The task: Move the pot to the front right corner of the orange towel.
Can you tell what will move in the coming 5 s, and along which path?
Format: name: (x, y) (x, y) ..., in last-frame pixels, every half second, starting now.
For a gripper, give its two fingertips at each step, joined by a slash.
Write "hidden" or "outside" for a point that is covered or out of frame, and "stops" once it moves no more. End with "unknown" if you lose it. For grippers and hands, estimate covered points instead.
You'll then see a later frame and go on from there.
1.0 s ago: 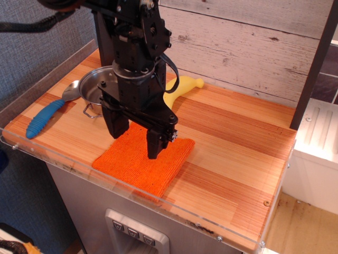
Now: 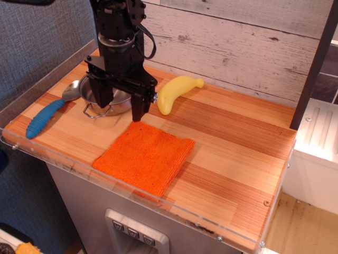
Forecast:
steel pot: (109, 91) (108, 90) (106, 87) (106, 87) (106, 88) (111, 82) (120, 70) (215, 87) (254, 123) (228, 121) (224, 122)
black robot gripper: (105, 106)/(137, 120) (112, 105)/(142, 118) (115, 96)/(144, 108) (113, 95)/(140, 106) (115, 103)/(132, 112) (129, 99)/(137, 104) (145, 87)/(151, 92) (238, 106)/(244, 111) (275, 147)/(281, 152) (248, 144)/(255, 148) (244, 143)/(252, 148)

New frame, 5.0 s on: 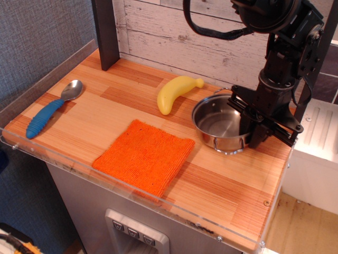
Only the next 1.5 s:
black robot gripper: (244, 143)/(252, 148) (214, 133)/(239, 147) (164, 113)/(203, 133) (134, 117)/(171, 136)

